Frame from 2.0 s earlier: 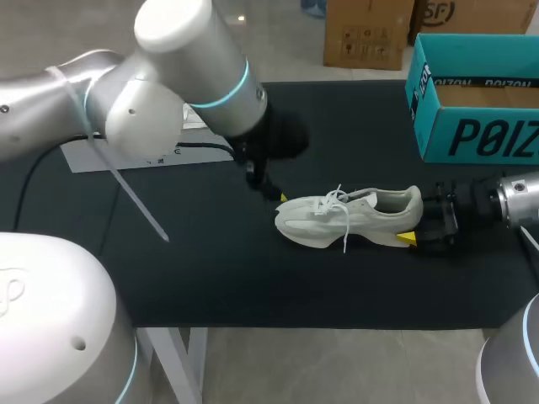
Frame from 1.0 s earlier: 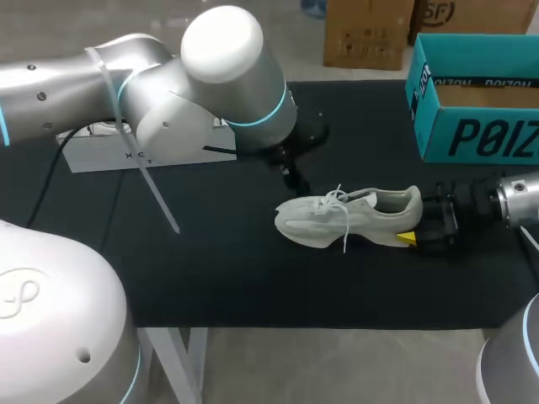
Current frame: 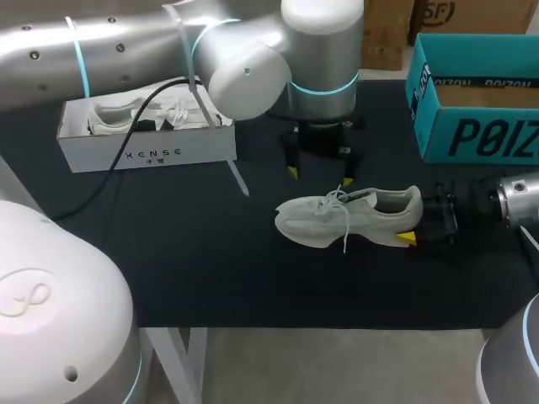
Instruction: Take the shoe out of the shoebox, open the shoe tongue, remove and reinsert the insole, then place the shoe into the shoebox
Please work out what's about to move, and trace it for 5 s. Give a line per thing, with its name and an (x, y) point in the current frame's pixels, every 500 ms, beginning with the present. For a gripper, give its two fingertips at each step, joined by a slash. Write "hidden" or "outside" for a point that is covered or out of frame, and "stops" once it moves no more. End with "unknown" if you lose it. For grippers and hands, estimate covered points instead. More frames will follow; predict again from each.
robot's left gripper: (301, 173)/(344, 181) (328, 188)/(371, 188) (336, 192)/(378, 196) (344, 193)/(385, 199) (342, 198)/(376, 204) (347, 201)/(353, 201) (330, 198)/(342, 198) (322, 195)/(323, 195) (297, 190)/(298, 190) (293, 191)/(305, 189) (307, 181)/(351, 187)

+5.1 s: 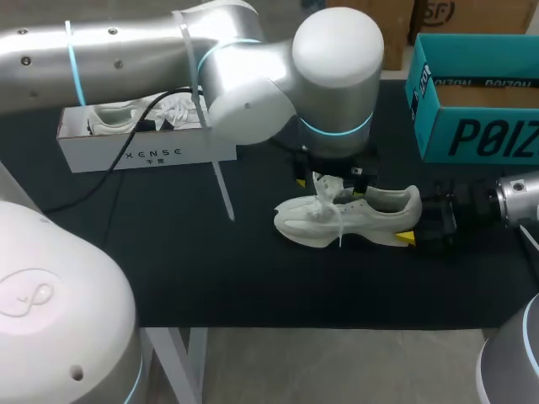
robot's left gripper: (310, 183)/(354, 192) (320, 176)/(354, 203) (327, 168)/(352, 202) (344, 174)/(356, 198) (370, 193)/(370, 194) (374, 206)/(374, 206) (370, 220)/(370, 220) (370, 224)/(370, 224) (369, 216)/(372, 228) (369, 217)/(372, 230) (372, 226)/(372, 226)

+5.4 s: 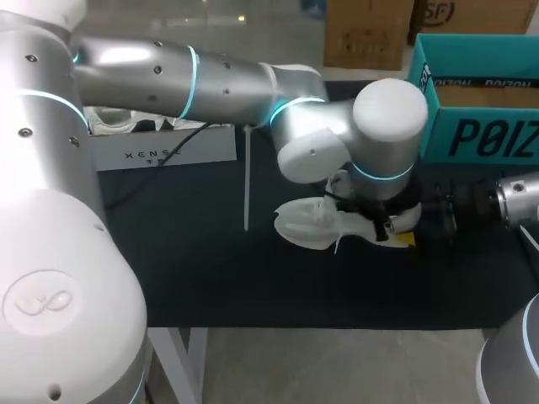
robot's left gripper: (369, 226)/(369, 226) (367, 222)/(367, 222) (366, 205)/(366, 205) (363, 206)/(363, 206) (374, 209)/(374, 212) (373, 207)/(376, 219) (372, 220)/(374, 228) (372, 227)/(372, 227) (372, 225)/(372, 225) (371, 219)/(371, 219) (372, 211)/(372, 211)

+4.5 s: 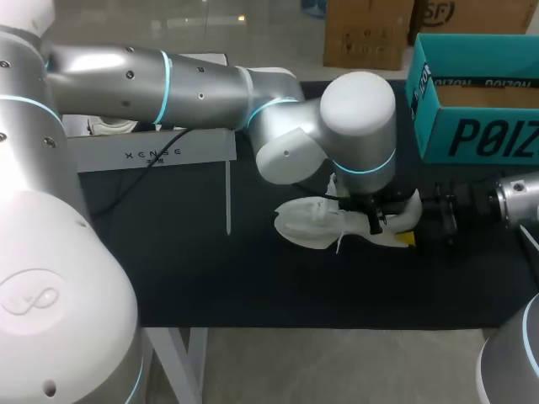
robot's left gripper: (371, 219)/(371, 219) (372, 211)/(372, 211) (370, 209)/(370, 209) (377, 211)/(377, 211) (378, 208)/(379, 220) (371, 217)/(372, 229) (376, 227)/(376, 228) (375, 229)/(375, 230) (373, 227)/(373, 228) (372, 222)/(372, 223) (373, 213)/(373, 214)

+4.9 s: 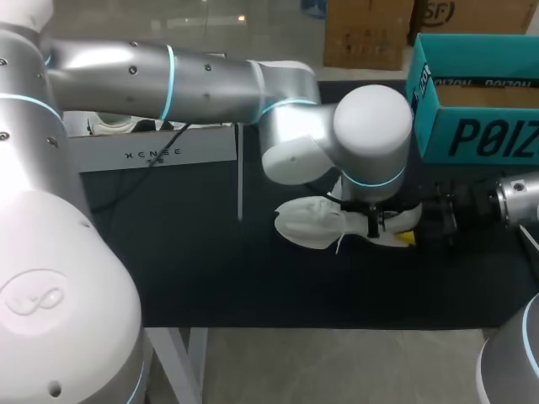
blue insole: hidden (352, 215) (355, 209) (369, 205) (407, 191) (398, 158) (369, 133) (367, 133) (353, 122) (344, 109) (348, 114)
robot's left gripper: (373, 216)/(373, 216) (373, 203)/(373, 203) (371, 194)/(371, 195) (384, 204)/(384, 204) (433, 195)/(433, 195) (412, 145)/(412, 145) (374, 116)/(374, 116) (371, 115)/(371, 115) (364, 99)/(364, 99) (348, 81)/(348, 81) (351, 86)/(351, 86)

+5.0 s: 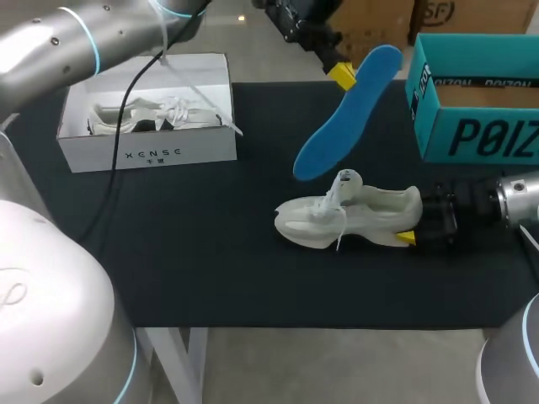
blue insole: (348, 114) (348, 113) (356, 93) (365, 72) (373, 52) (365, 49) stops
robot's left gripper: (351, 86)/(351, 86) (352, 84)/(352, 84) (365, 50)/(365, 50) (356, 30)/(356, 30) (355, 7)/(355, 7) outside stops
robot's right gripper: (396, 236)/(392, 208) (396, 236)/(392, 208) (396, 236)/(392, 208) (396, 236)/(392, 208) (396, 236)/(392, 208) (396, 236)/(392, 208) (401, 235)/(398, 201) (437, 223)/(435, 187) (487, 198)/(476, 162) (506, 192)/(490, 155) (476, 205)/(461, 167)

